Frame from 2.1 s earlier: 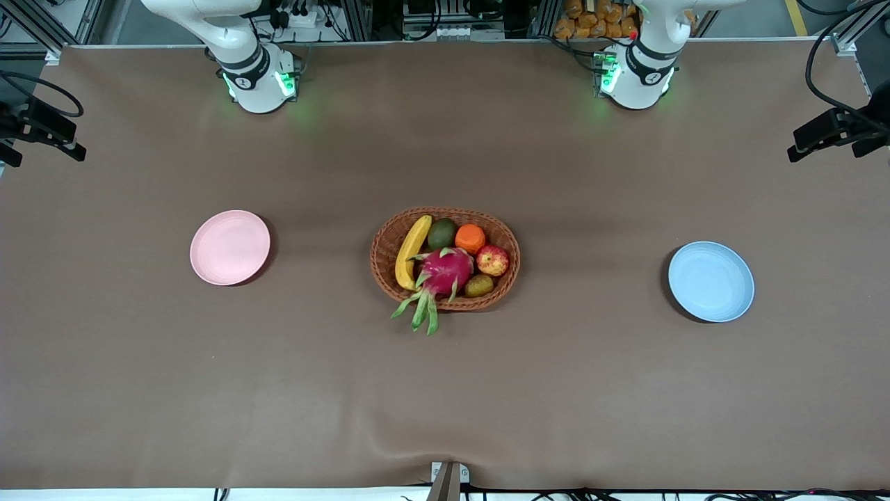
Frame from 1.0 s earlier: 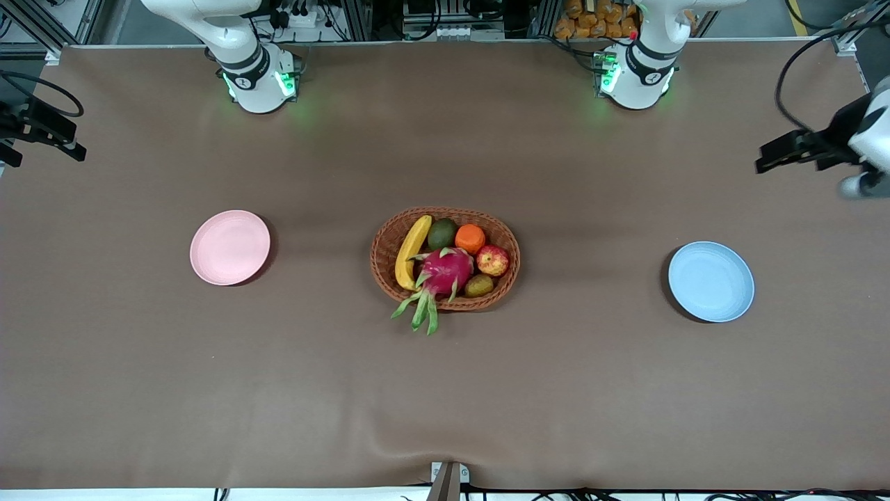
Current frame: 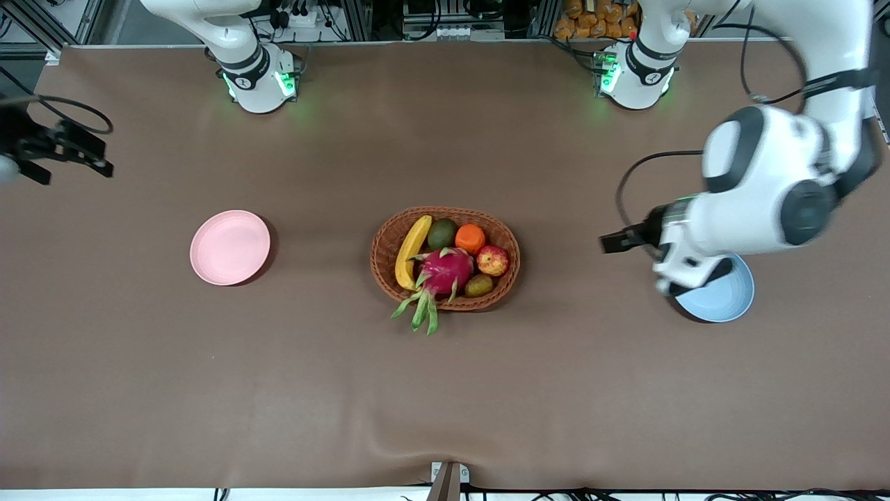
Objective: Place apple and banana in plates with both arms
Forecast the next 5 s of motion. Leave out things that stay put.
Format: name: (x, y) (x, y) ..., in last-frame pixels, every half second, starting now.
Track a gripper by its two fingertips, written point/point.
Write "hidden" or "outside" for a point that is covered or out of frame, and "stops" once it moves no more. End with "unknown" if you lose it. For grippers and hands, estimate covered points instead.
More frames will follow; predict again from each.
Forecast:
robot's left gripper: (602, 242)/(641, 226) (532, 262)/(567, 242) (508, 274)/(540, 254) (483, 278)/(514, 259) (481, 273)/(511, 254) (478, 268)/(508, 250) (478, 268)/(508, 250) (475, 266)/(505, 249) (479, 264)/(501, 251) (483, 257)/(497, 249) (488, 250)/(498, 244)
robot's right gripper: (53, 180)/(111, 173) (173, 216)/(225, 217) (272, 248)/(318, 253) (332, 254)/(373, 261) (365, 256)/(391, 262) (382, 256)/(406, 262) (384, 255)/(408, 261) (391, 255)/(414, 261) stops

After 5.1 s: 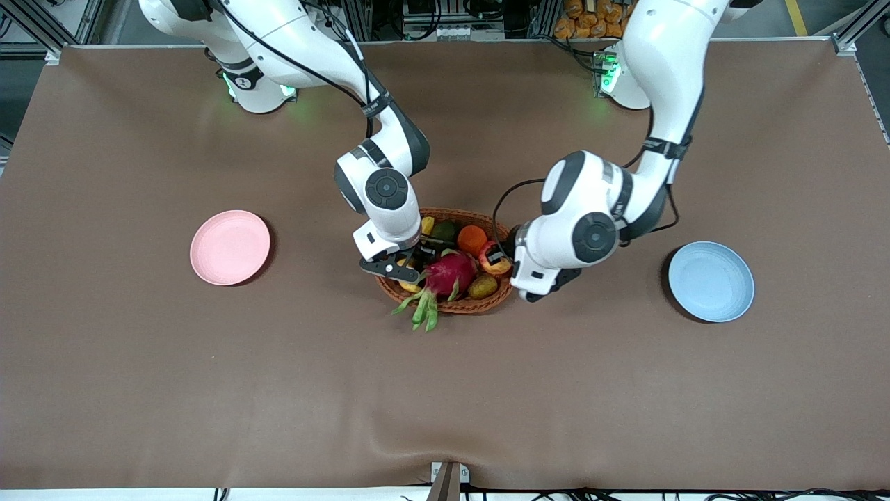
red-yellow apple: (495, 259) (544, 261) (629, 275) (693, 279) (702, 275) (711, 271) stops
robot's left gripper: (493, 249)/(503, 243) (538, 250)/(549, 245) (638, 268)/(649, 265) (708, 269)/(719, 268) (733, 264)/(742, 263) (723, 262)/(731, 261) (718, 264)/(735, 262) (739, 279)/(770, 277) (764, 276)/(803, 277) (771, 270)/(813, 271) (764, 232)/(817, 228)
robot's right gripper: (397, 259)/(420, 264) (403, 260)/(417, 264) (404, 260)/(417, 263) (404, 259)/(415, 262) (404, 255)/(404, 255) (404, 255)/(405, 255) (405, 256)/(407, 256) (399, 253)/(416, 258) (402, 255)/(420, 261) (406, 256)/(420, 261) (401, 250)/(416, 255)

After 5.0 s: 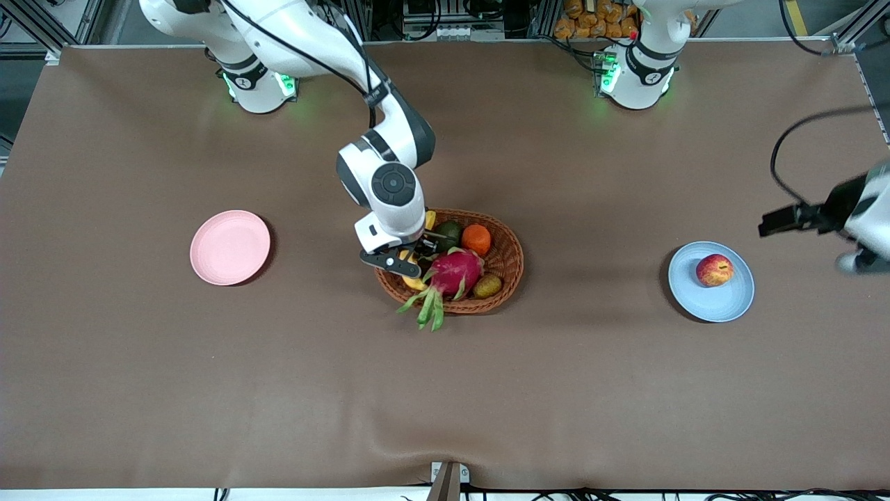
yellow banana: (416, 250) (384, 237) (330, 237) (272, 238) (239, 239) (234, 242) stops
robot's left gripper: (763, 234)/(815, 231) (817, 163)/(876, 153) (818, 128)/(877, 115) (813, 137)/(872, 125) (808, 148)/(865, 138) (804, 152)/(861, 142) (802, 154)/(859, 145) stops
robot's right gripper: (401, 250)/(416, 255) (375, 235)/(391, 241) (268, 238)/(286, 244) (227, 242)/(244, 246) (224, 239)/(240, 243) (215, 238)/(231, 242) (203, 234)/(236, 242) (165, 213)/(209, 226) (98, 187)/(154, 194) (40, 178)/(102, 175) (33, 171)/(94, 166)

